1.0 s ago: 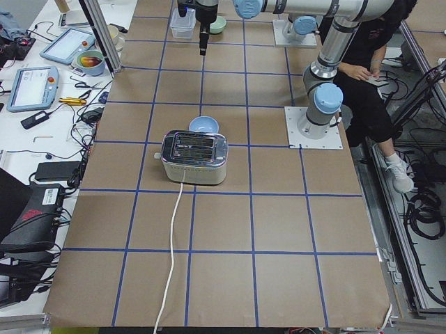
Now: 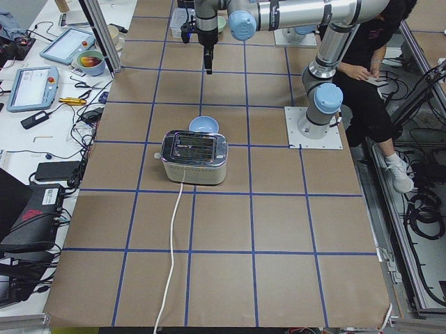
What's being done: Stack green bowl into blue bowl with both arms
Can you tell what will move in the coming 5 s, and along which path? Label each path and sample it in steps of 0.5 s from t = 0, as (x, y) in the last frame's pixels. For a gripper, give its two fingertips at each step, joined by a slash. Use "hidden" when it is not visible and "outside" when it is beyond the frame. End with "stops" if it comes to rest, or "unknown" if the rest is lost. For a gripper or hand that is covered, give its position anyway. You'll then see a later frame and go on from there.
blue bowl: (203, 127) (203, 127) (203, 127) (203, 118) (203, 97) (203, 77) (206, 66) stops
green bowl: (215, 24) (215, 24) (215, 24) (215, 24) hidden hidden hidden hidden hidden (203, 33) (205, 45)
left gripper: (209, 74)/(208, 71) (210, 109)/(210, 104) (208, 122)/(207, 117) (205, 118)/(205, 113) (204, 95)/(204, 91) (204, 72)/(204, 69) (205, 60)/(205, 57) (204, 58)/(204, 55) (201, 60)/(201, 56) (198, 61)/(198, 57) (202, 59)/(202, 56)
right gripper: outside outside outside (210, 10)/(210, 8) (211, 15)/(211, 12) (212, 20)/(212, 17) (211, 18)/(211, 16) (208, 20)/(208, 18) (205, 23)/(205, 21) (201, 27)/(201, 24) (203, 39)/(203, 37)

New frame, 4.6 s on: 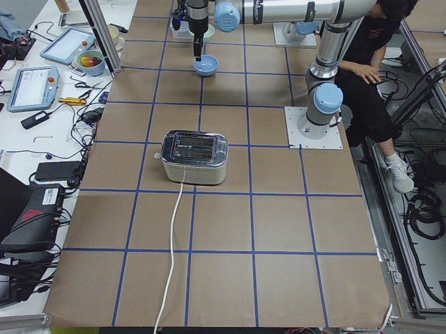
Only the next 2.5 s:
green bowl: (203, 33) (205, 47) (207, 58) (206, 60) stops
left gripper: (198, 61)/(198, 57) (202, 59)/(202, 55) (206, 58)/(206, 54) stops
right gripper: (201, 27)/(201, 24) (204, 41)/(204, 39) (206, 51)/(206, 48) (207, 48)/(207, 45) (207, 45)/(207, 41) (207, 43)/(207, 40)

